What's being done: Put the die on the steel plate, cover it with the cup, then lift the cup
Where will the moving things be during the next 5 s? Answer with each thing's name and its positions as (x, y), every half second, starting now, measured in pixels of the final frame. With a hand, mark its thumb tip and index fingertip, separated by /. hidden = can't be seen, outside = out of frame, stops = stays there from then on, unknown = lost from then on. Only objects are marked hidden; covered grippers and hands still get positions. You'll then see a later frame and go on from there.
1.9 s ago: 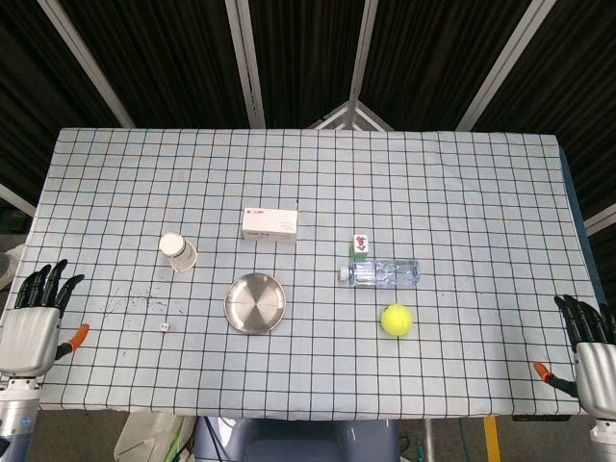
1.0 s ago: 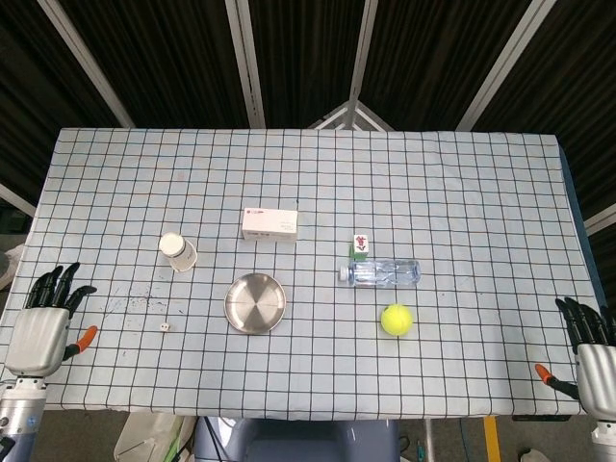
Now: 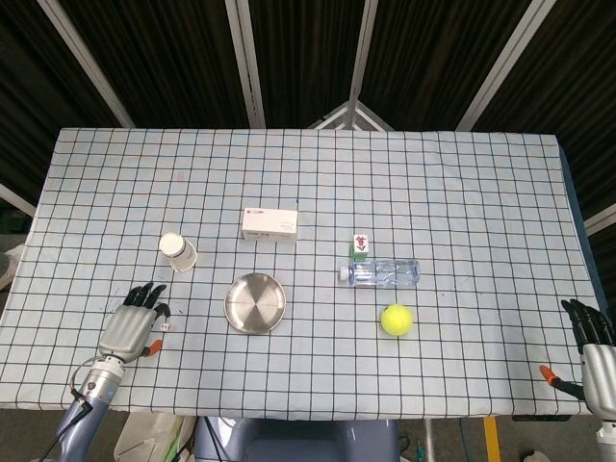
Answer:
small white die: (165, 327) (165, 327) (165, 327) (165, 327) (164, 327) (167, 326) (199, 302) (262, 299) (255, 300) (253, 306) (253, 306)
left robot hand: (160, 342)/(167, 315) (168, 338)/(173, 320) (163, 334)/(168, 319) (165, 333)/(168, 320) (162, 332)/(166, 321) (166, 332)/(169, 320) (197, 308)/(202, 296) (260, 304)/(265, 294) (253, 308)/(259, 292) (250, 320)/(263, 286) (209, 286)/(222, 226)
right robot hand: (541, 367)/(562, 301) (543, 367)/(564, 301) (543, 368)/(563, 301) (542, 369)/(562, 302) (543, 369)/(564, 303) (545, 369)/(566, 303) (545, 370)/(567, 303) (552, 367)/(579, 301) stops

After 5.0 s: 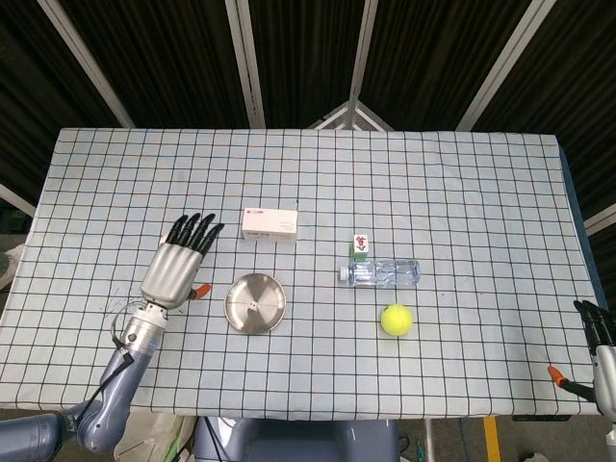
white paper cup: (178, 252) (178, 252) (178, 252) (178, 252) (179, 252) (179, 255) (191, 249) (224, 275) (249, 296) (256, 305) (257, 298)
left robot hand: (209, 286)/(222, 226) (180, 268)/(187, 213) (176, 266)/(182, 223) (173, 264)/(179, 230) (175, 262)/(181, 232) (171, 263)/(176, 235) (181, 257)/(186, 228) (212, 282)/(222, 252) (240, 302)/(252, 273) (247, 310)/(261, 284) (248, 304)/(262, 279)
right robot hand: (550, 368)/(575, 302) (546, 370)/(568, 304) (544, 370)/(565, 305) (542, 371)/(563, 305) (542, 371)/(563, 305) (542, 372)/(562, 305) (541, 371)/(562, 305) (546, 370)/(569, 304) (550, 369)/(575, 304) stops

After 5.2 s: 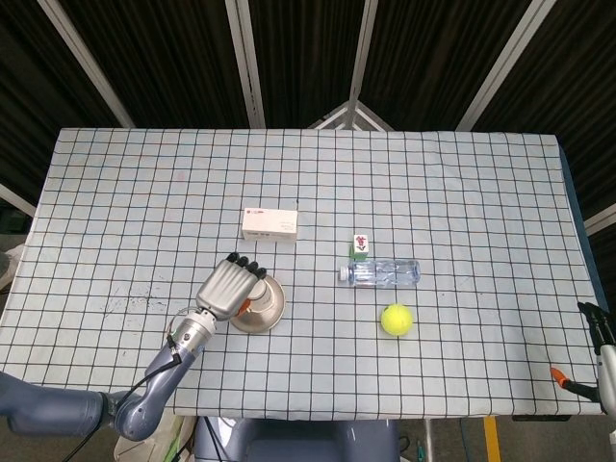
white paper cup: (258, 295) (262, 287) (266, 297) (267, 309) (263, 305) (259, 289) (268, 291) (269, 309) (265, 312) (277, 302) (290, 310)
round steel plate: (255, 302) (256, 296) (259, 301) (261, 309) (260, 307) (257, 297) (260, 297) (265, 309) (264, 317) (269, 315) (278, 312)
left robot hand: (249, 300)/(263, 276) (250, 295)/(268, 270) (257, 306)/(274, 281) (259, 318)/(275, 291) (256, 314)/(271, 287) (252, 298)/(266, 272) (260, 300)/(273, 274) (262, 318)/(276, 292) (257, 320)/(271, 293) (267, 307)/(281, 282) (279, 315)/(295, 291)

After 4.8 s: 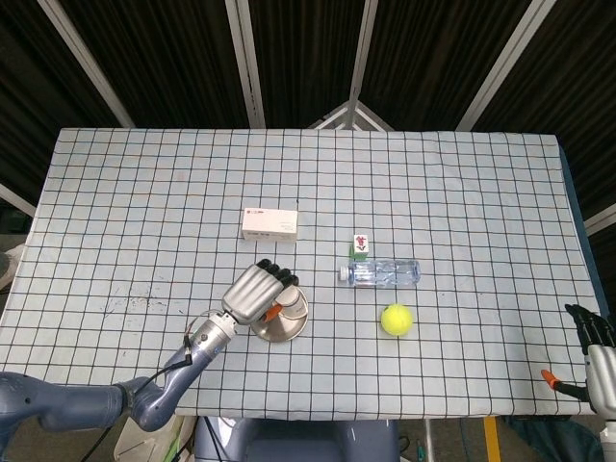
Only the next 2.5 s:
white paper cup: (291, 301) (290, 326) (265, 320) (267, 283) (190, 250) (189, 254)
round steel plate: (278, 311) (279, 316) (266, 319) stops
left robot hand: (280, 307)/(295, 283) (277, 331)/(295, 307) (254, 323)/(270, 298) (254, 292)/(269, 265) (181, 257)/(187, 230) (180, 260)/(188, 234)

